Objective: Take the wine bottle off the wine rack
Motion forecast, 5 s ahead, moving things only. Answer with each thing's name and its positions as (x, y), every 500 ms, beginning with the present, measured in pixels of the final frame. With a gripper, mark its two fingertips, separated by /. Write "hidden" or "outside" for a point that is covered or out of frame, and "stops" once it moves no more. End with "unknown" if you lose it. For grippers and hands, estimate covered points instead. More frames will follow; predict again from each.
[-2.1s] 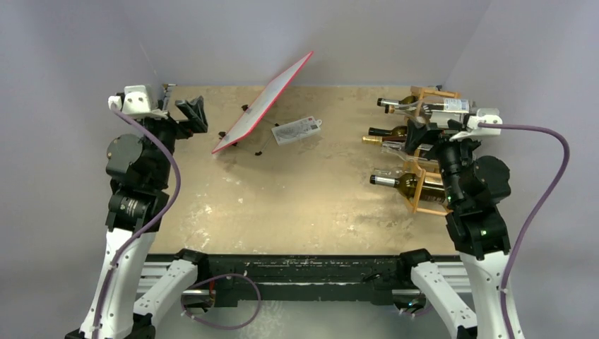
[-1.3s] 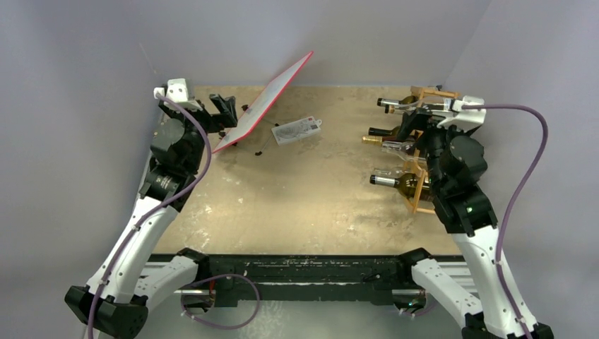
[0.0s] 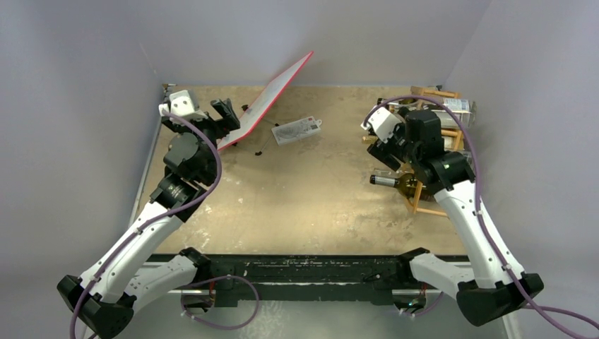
clear unlabeled glass bottle: (435, 155) (435, 155) (435, 155) (435, 155) (436, 154) (439, 152) (442, 139) hidden (378, 123) (333, 134) (273, 155)
robot's left gripper: (196, 107)/(227, 99) (195, 108)/(226, 99) (195, 109)/(226, 100) (195, 109)/(226, 100) (196, 109)/(226, 99) (197, 110)/(227, 101) (197, 110)/(228, 101) (198, 110)/(228, 101) (197, 110)/(228, 101) (193, 112)/(222, 101) (179, 118)/(207, 104)
robot's right gripper: (388, 150)/(409, 126) (390, 156)/(403, 133) (387, 156)/(396, 134) (390, 152)/(398, 133) (391, 146)/(395, 136) (399, 137)/(404, 128) (415, 117)/(423, 109) (406, 109)/(415, 102) (385, 105)/(395, 97) (324, 102)/(331, 94) (246, 144)/(250, 135)

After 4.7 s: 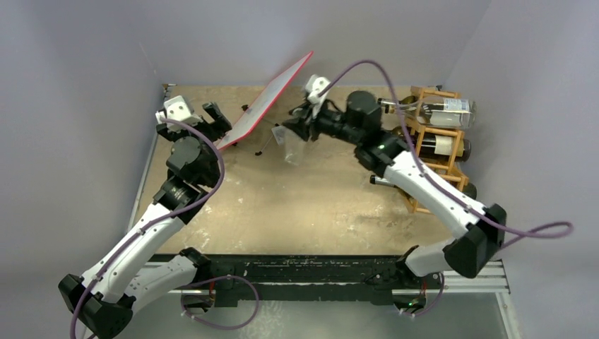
clear unlabeled glass bottle: (295, 143) (254, 166) (254, 172) stops
robot's left gripper: (185, 115)/(214, 103) (178, 118)/(205, 104) stops
robot's right gripper: (283, 121)/(288, 112) (239, 149)/(243, 140) (237, 153)/(242, 145) (236, 157)/(241, 150) (232, 161)/(242, 146) (238, 158)/(250, 141) (284, 153)/(301, 133) (342, 154)/(370, 132) (383, 122)/(412, 102) (395, 120)/(409, 95) (397, 114)/(405, 89)

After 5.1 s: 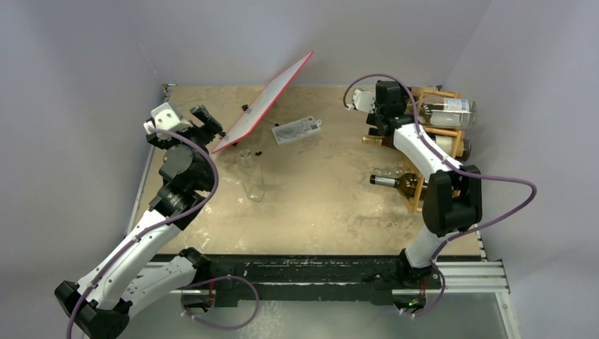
clear labeled bottle with black cap: (438, 112) (438, 112) (438, 112) (439, 112) (441, 109) (436, 106) (427, 102) (421, 98) (409, 98) (378, 109) (348, 120)
robot's right gripper: (399, 114)/(406, 89) (404, 109)/(410, 88) (404, 108)/(407, 98) (405, 105)/(408, 96) (410, 97)/(414, 88) (404, 91)/(409, 82) (397, 87)/(404, 79) (398, 84)/(406, 76) (404, 73)/(413, 64) (384, 70)/(392, 60) (333, 86)/(340, 76)

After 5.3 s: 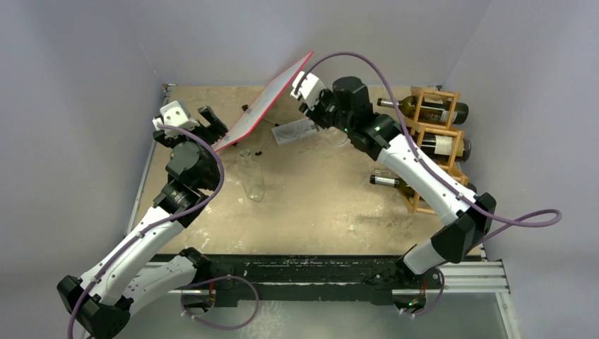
clear labeled bottle with black cap: (331, 125) (306, 148) (288, 168) (284, 176) stops
robot's left gripper: (180, 120)/(208, 106) (178, 120)/(206, 106) (177, 120)/(205, 106) (177, 120)/(205, 106) (178, 120)/(206, 106) (179, 120)/(207, 106) (181, 119)/(209, 106) (186, 130)/(215, 121) (193, 124)/(224, 116) (181, 123)/(212, 112) (176, 124)/(208, 111)
robot's right gripper: (311, 108)/(317, 98) (291, 137)/(297, 128) (271, 150)/(276, 141) (269, 160)/(274, 151) (264, 163)/(268, 154) (257, 166)/(268, 143) (279, 128)/(302, 102) (315, 116)/(344, 104) (334, 112)/(365, 99) (354, 171)/(372, 146) (371, 197)/(383, 169)

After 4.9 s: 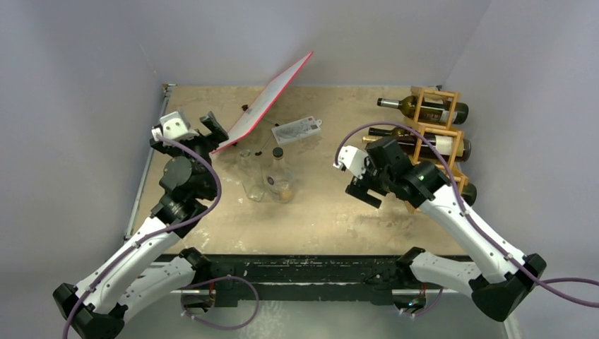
dark green wine bottle: (428, 188) (428, 188) (428, 188) (428, 188) (427, 188) (416, 186) (400, 184) (383, 183) (363, 182) (340, 181) (319, 170)
robot's right gripper: (367, 193)/(380, 164) (382, 196)/(391, 169) (386, 197)/(391, 176) (389, 185)/(392, 176) (389, 184)/(391, 176) (378, 185)/(379, 177) (358, 187)/(359, 178) (344, 181)/(346, 172) (332, 179)/(334, 170) (314, 176)/(318, 168) (307, 160)/(313, 153)

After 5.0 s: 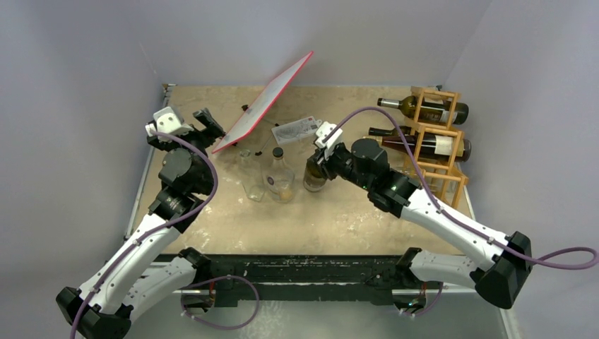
dark green wine bottle: (317, 169) (309, 171) stops
robot's right gripper: (308, 158)/(313, 151) (300, 156)/(305, 149) (298, 156)/(304, 149) (293, 153)/(298, 146) (294, 149)/(307, 136) (308, 148)/(325, 133) (335, 152)/(361, 131) (354, 176)/(376, 153) (369, 177)/(390, 155) (378, 126)/(400, 104) (392, 105)/(407, 83)

